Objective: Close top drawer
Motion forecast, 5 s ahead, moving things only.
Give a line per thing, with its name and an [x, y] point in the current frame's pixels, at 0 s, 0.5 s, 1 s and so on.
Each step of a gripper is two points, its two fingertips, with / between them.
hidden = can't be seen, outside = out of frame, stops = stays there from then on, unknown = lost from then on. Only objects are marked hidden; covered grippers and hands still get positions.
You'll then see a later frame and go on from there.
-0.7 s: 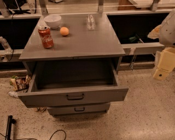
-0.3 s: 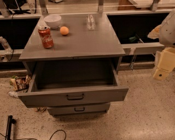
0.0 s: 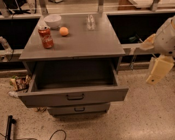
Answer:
gray drawer with black handle: [74, 82] [74, 82] [74, 82] [74, 82] [74, 82] [74, 82] [74, 80] [74, 76] [74, 75] [74, 73] [74, 70]
robot gripper with yellow fingers: [140, 47]/[147, 83] [124, 81]/[126, 94] [112, 104]/[113, 109] [103, 109]/[104, 112] [98, 107]/[98, 110] [94, 101]/[95, 103] [93, 96]/[93, 98] [91, 91]/[92, 94] [92, 88]/[92, 91] [94, 85]/[94, 87] [96, 80]/[96, 83]

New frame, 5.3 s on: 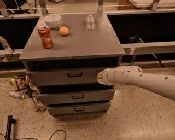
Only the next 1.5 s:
robot gripper with yellow fingers: [97, 77]/[98, 80] [100, 78]/[100, 81] [99, 70]/[100, 72] [100, 62]/[100, 65]

